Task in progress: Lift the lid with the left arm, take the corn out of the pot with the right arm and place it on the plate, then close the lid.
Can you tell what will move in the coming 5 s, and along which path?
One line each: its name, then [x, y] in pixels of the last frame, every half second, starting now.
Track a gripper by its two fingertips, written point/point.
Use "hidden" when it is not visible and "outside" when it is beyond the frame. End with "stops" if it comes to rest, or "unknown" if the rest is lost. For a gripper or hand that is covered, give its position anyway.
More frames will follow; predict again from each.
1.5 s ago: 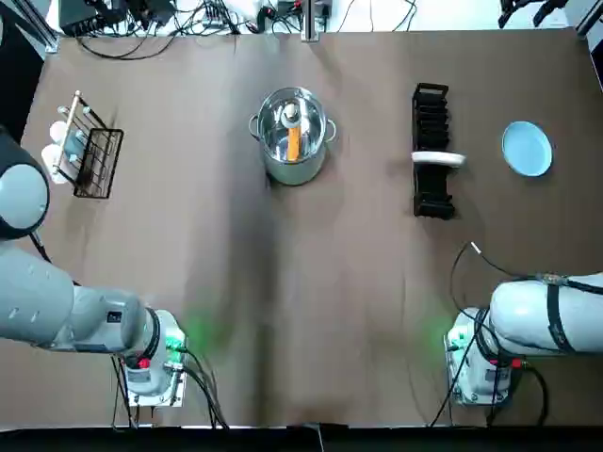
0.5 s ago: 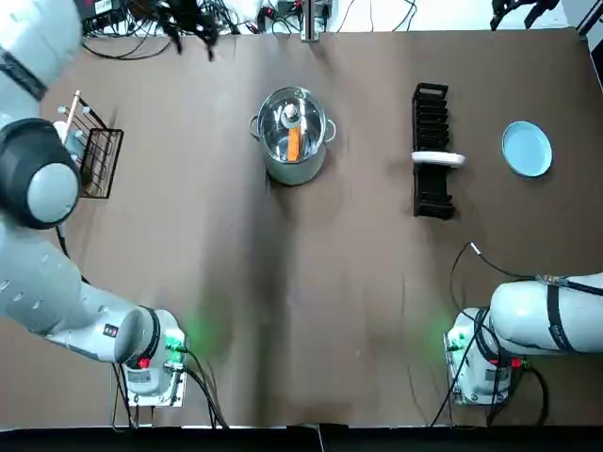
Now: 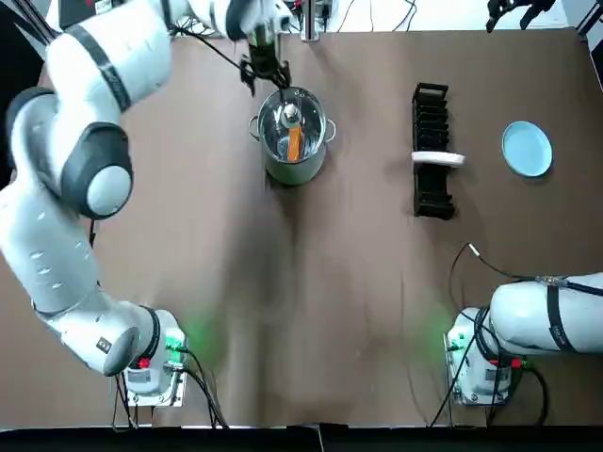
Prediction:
glass pot lid with knob: [292, 125] [292, 125] [292, 125] [292, 125] [292, 123] [276, 103] [216, 60] [183, 60] [151, 59] stops
left gripper: [253, 96]/[284, 100] [265, 104]/[292, 106] [277, 112]/[300, 112] [283, 115]/[301, 114] [284, 112]/[298, 111] [266, 88]/[282, 86] [204, 46]/[221, 44] [171, 47]/[188, 45] [139, 48]/[154, 46] stops
right gripper: [489, 32]/[523, 29] [496, 28]/[530, 26] [503, 25]/[538, 24] [502, 26]/[537, 25] [497, 30]/[532, 29] [494, 35]/[528, 33] [489, 39]/[523, 37] [432, 54]/[464, 53] [375, 70]/[405, 70] [322, 81]/[350, 84] [296, 99]/[320, 101]

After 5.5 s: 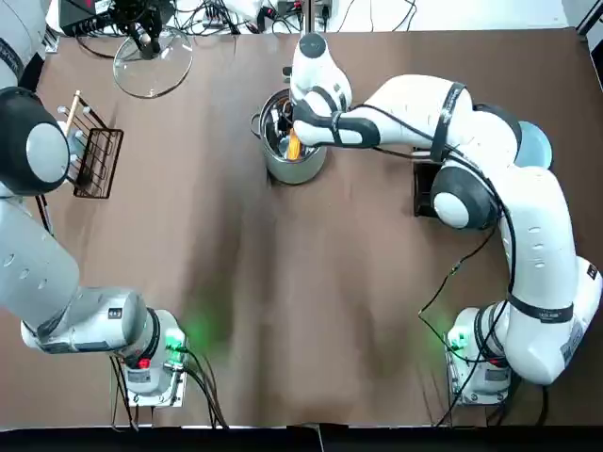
glass pot lid with knob: [153, 62] [153, 62] [154, 62] [156, 62] [157, 61] [199, 73] [232, 83] [280, 112] [289, 118] [294, 122] [293, 124]
orange-yellow corn cob: [295, 141] [295, 141] [296, 136] [296, 131] [297, 125] [309, 101] [364, 63] [454, 36] [488, 89] [510, 125] [520, 140]
left gripper: [140, 51]/[156, 49] [140, 51]/[156, 49] [142, 51]/[158, 49] [143, 51]/[160, 49] [145, 51]/[161, 49] [188, 62]/[204, 60] [220, 71]/[237, 69] [269, 99]/[285, 97] [280, 106]/[295, 105] [285, 111]/[300, 110] [285, 114]/[300, 112]
right gripper: [283, 133]/[307, 135] [282, 143]/[305, 145] [284, 138]/[305, 140] [287, 132]/[305, 134] [289, 125]/[304, 127] [301, 101]/[317, 103] [355, 63]/[373, 64] [443, 37]/[463, 35] [480, 94]/[494, 88] [504, 131]/[515, 122] [513, 146]/[523, 137]

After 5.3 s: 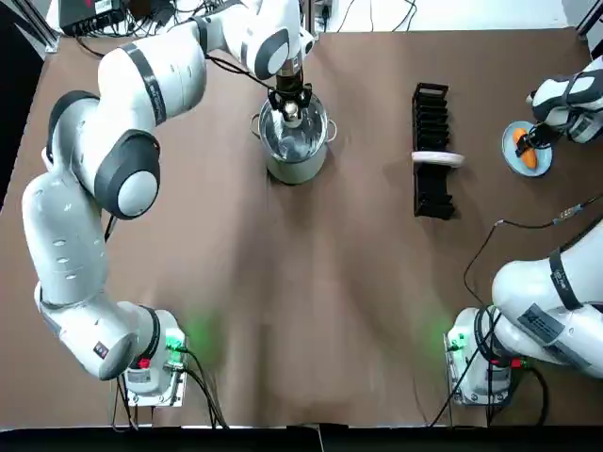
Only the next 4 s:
left gripper: [285, 115]/[300, 114] [271, 99]/[294, 96] [258, 83]/[288, 77] [146, 34]/[179, 34] [138, 34]/[171, 37] [132, 33]/[166, 37] [123, 30]/[156, 31] stops
right gripper: [517, 154]/[528, 144] [520, 150]/[530, 140] [523, 146]/[533, 136] [523, 146]/[534, 135] [524, 111]/[539, 106] [502, 74]/[520, 74] [475, 39]/[500, 38] [493, 10]/[528, 8] [488, 30]/[523, 27]

